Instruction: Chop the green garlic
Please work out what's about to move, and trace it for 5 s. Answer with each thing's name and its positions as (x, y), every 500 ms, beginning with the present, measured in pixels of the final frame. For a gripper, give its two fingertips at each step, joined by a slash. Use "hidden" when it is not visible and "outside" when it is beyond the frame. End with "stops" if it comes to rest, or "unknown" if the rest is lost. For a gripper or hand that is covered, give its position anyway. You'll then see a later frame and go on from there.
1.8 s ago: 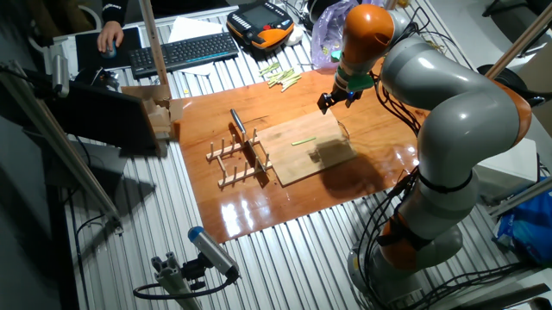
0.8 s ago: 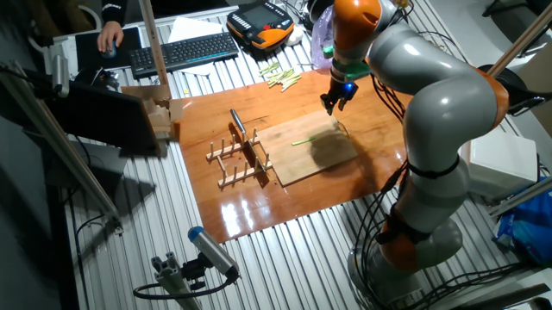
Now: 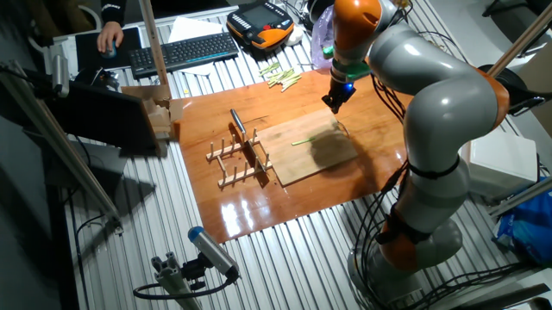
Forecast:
gripper: (333, 113)/(333, 113) (332, 112)/(332, 112) (332, 113)/(332, 113) (332, 113)/(332, 113) (321, 105)/(321, 105) (309, 118)/(309, 118) (295, 121)/(295, 121) (286, 123)/(286, 123) (273, 126)/(273, 126) (259, 132)/(260, 132) (254, 133)/(256, 133)

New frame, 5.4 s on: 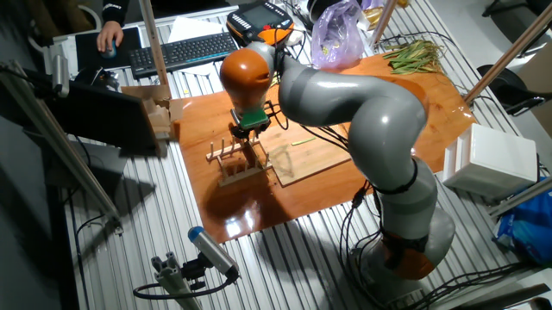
steel kitchen knife: (248, 140) (248, 140) (248, 140) (248, 140) (247, 140) (248, 138) (253, 133) (260, 127) (270, 119) (285, 123) (293, 127)
gripper: (248, 139)/(256, 136) (245, 142)/(253, 139) (247, 143)/(254, 140) (249, 145)/(256, 142) (251, 146)/(255, 144) (253, 144)/(254, 143) (256, 135)/(257, 134) (260, 129)/(261, 129) (271, 121)/(272, 121) (283, 124)/(284, 124) (293, 129)/(293, 129)

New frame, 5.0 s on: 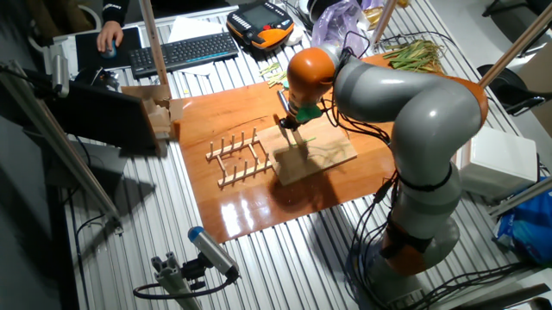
steel kitchen knife: (293, 127) (294, 130) stops
gripper: (293, 129)/(293, 129) (294, 133)/(295, 132) (295, 137)/(296, 137) stops

